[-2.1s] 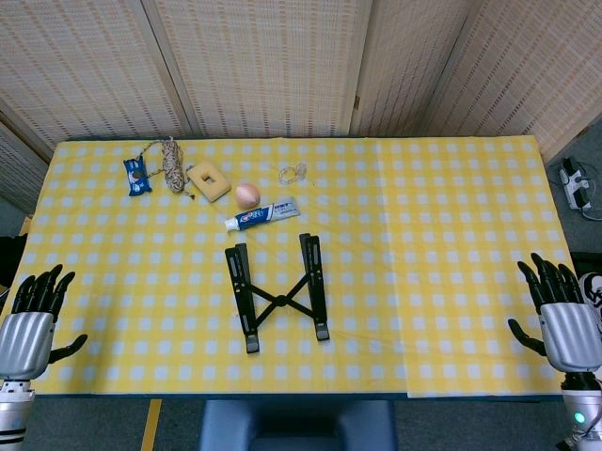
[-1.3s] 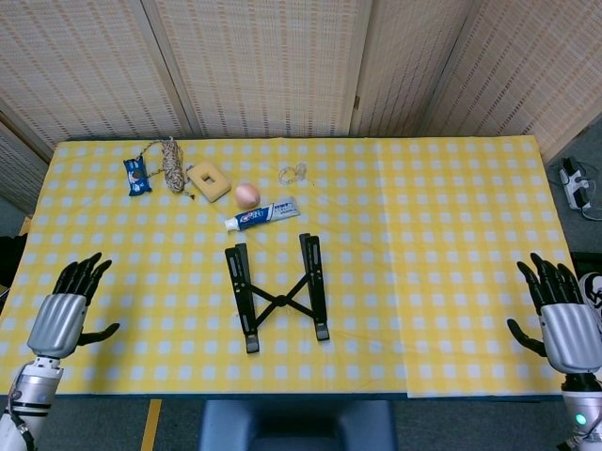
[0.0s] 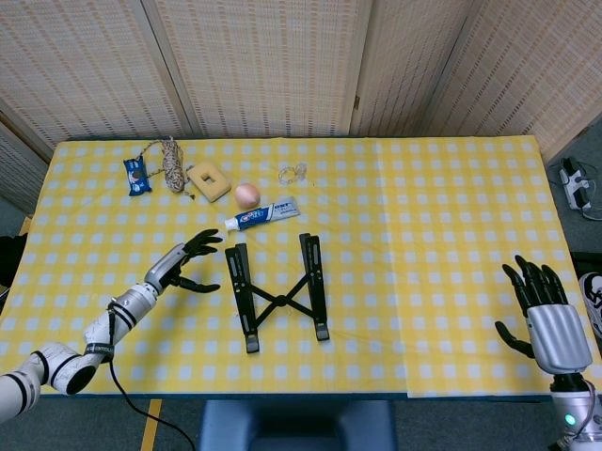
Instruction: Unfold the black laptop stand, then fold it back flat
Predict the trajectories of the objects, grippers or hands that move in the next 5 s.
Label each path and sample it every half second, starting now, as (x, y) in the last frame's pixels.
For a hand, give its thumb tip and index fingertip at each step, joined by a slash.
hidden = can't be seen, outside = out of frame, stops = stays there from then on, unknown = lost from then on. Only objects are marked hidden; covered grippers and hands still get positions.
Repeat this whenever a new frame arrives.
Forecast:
black laptop stand: (279, 293) (280, 294) (280, 296) (273, 301) (271, 303) (271, 304) (270, 305) (269, 307) (269, 310) (272, 314) (276, 318)
left hand: (219, 287)/(222, 240) (245, 294)/(258, 248) (239, 312)/(260, 272) (225, 343)/(251, 304) (221, 360)/(249, 322) (222, 361)/(250, 323) (222, 361)/(250, 323) (221, 358)/(248, 319) (220, 354)/(246, 315) stops
right hand: (497, 322)/(504, 265) (480, 324)/(483, 267) (460, 329)/(458, 272) (411, 337)/(402, 278) (354, 336)/(339, 281) (313, 327)/(294, 284) (299, 331)/(280, 301) (301, 339)/(282, 314) (305, 341)/(285, 318) (310, 347)/(289, 324) (311, 363)/(289, 334)

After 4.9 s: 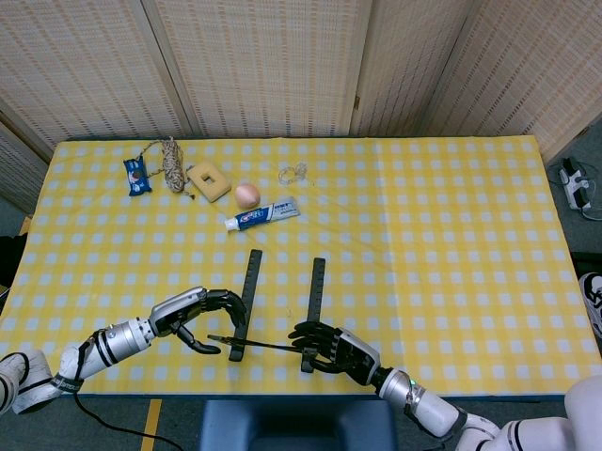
left hand: (219, 351)/(245, 313) (218, 352)/(247, 303) (218, 352)/(238, 311) (220, 350)/(232, 321) (224, 349)/(231, 328) (227, 348)/(232, 331) (230, 348)/(233, 335) (230, 346)/(232, 337) (230, 346)/(232, 338) (230, 346)/(241, 331) (221, 346)/(238, 316)
right hand: (310, 362)/(289, 335) (313, 371)/(289, 324) (315, 358)/(293, 309) (317, 350)/(297, 301) (318, 354)/(296, 306) (317, 365)/(294, 315) (318, 366)/(295, 317) (319, 365)/(296, 315) (319, 365)/(297, 316) (322, 366)/(304, 315) (323, 364)/(309, 311)

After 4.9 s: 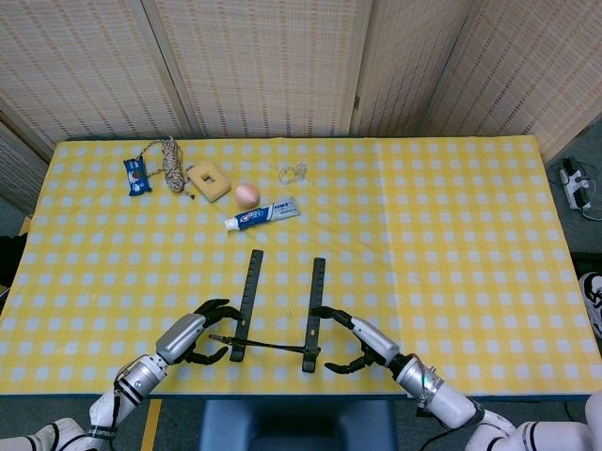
left hand: (227, 349)/(244, 320) (200, 337)/(217, 300) (180, 323)/(198, 283) (173, 310)/(194, 274) (183, 303)/(203, 266) (214, 289)/(237, 245) (226, 286)/(246, 241) (233, 285)/(253, 239) (236, 286)/(254, 241) (240, 287)/(257, 244) (245, 289)/(261, 247)
right hand: (325, 365)/(311, 313) (312, 360)/(298, 305) (309, 354)/(293, 292) (320, 333)/(309, 266) (356, 300)/(366, 235) (350, 322)/(337, 293) (340, 322)/(329, 298) (328, 321)/(318, 303) (317, 320)/(305, 308) (310, 322)/(298, 311) (303, 324)/(291, 313)

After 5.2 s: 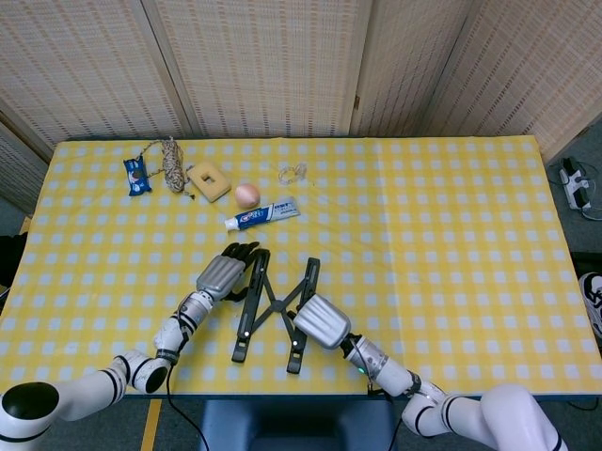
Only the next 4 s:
black laptop stand: (277, 311) (277, 315) (277, 319) (277, 319) (277, 319) (277, 319) (288, 317) (300, 315) (300, 315)
left hand: (247, 289)/(262, 249) (258, 297)/(274, 256) (250, 302)/(266, 254) (236, 297)/(248, 246) (229, 295)/(240, 244) (224, 293)/(233, 241) (224, 293)/(232, 241) (216, 287)/(228, 235) (162, 279)/(162, 223)
right hand: (300, 325)/(288, 314) (290, 327)/(277, 316) (286, 330)/(272, 318) (278, 334)/(260, 323) (269, 336)/(248, 324) (267, 338)/(247, 326) (275, 335)/(260, 325) (285, 327)/(262, 309) (393, 307)/(365, 256)

